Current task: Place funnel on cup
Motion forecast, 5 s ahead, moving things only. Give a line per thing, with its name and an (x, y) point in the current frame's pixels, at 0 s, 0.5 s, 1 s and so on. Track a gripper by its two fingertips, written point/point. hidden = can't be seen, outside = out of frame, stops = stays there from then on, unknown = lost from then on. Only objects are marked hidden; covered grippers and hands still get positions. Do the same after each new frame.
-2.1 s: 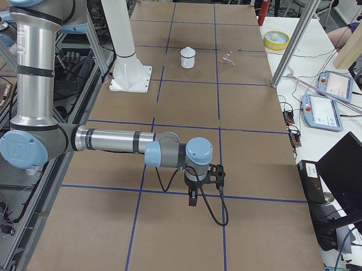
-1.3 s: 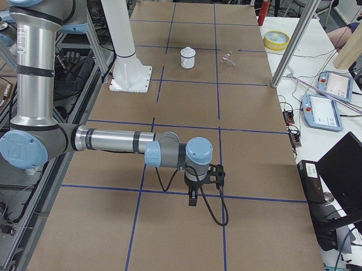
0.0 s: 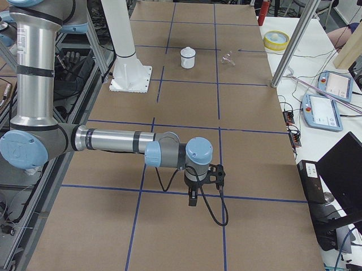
white lid with knob: (188, 52) (188, 52) (188, 52) (188, 52) (188, 52) (188, 52) (188, 52) (188, 52) (188, 51) (190, 46) (190, 39)
robot's left gripper: outside (206, 4)/(208, 8) (201, 19)/(205, 23) (196, 32)/(201, 37) (190, 41)/(195, 47) (187, 45)/(192, 50) (187, 47)/(191, 52) (185, 48)/(189, 53) (185, 50)/(188, 53) (187, 47)/(189, 49) (189, 34)/(191, 36)

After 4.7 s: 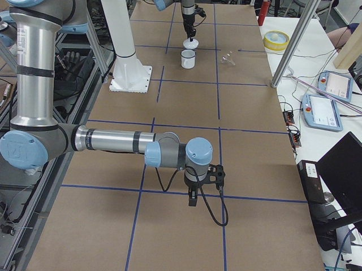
white lid with knob: (191, 43) (190, 36) (184, 42) (178, 49) stops
robot's left gripper: (188, 40)/(190, 43) (188, 33)/(190, 35) (181, 38)/(183, 40) (175, 48)/(177, 50) (175, 50)/(177, 52) (175, 50)/(177, 52) (175, 44)/(180, 50) (193, 43)/(200, 46) (211, 46)/(219, 44) (222, 50)/(231, 45) (223, 52)/(232, 47)

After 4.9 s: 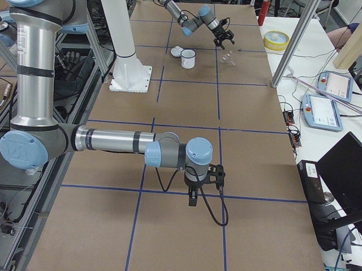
clear funnel: (227, 58) (227, 58) (227, 58) (227, 58) (227, 58) (229, 56) (231, 52) (223, 46) (208, 41) (193, 41) (187, 42)
robot's left gripper: (223, 51)/(232, 46) (225, 53)/(233, 48) (226, 55)/(233, 50) (229, 55)/(233, 52) (229, 55)/(232, 53) (231, 54)/(231, 54) (233, 50)/(234, 49) (230, 44)/(230, 44) (213, 41)/(213, 41) (197, 44)/(198, 44) (193, 47)/(193, 47)

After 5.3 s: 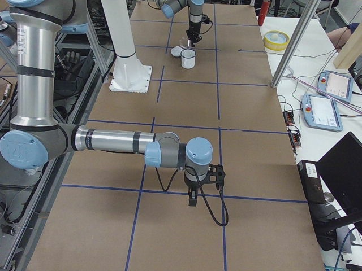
clear funnel: (186, 44) (186, 47) (186, 49) (186, 51) stops
robot's left gripper: (192, 48)/(192, 49) (191, 52)/(191, 52) (190, 54)/(190, 55) (189, 56)/(189, 57) (189, 57)/(189, 57) (189, 57)/(189, 57) (189, 57)/(189, 57) stops

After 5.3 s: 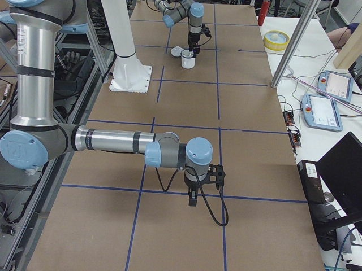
robot's left gripper: (190, 54)/(193, 59) (198, 38)/(202, 45) (210, 16)/(211, 22) outside/(213, 4) outside outside stops

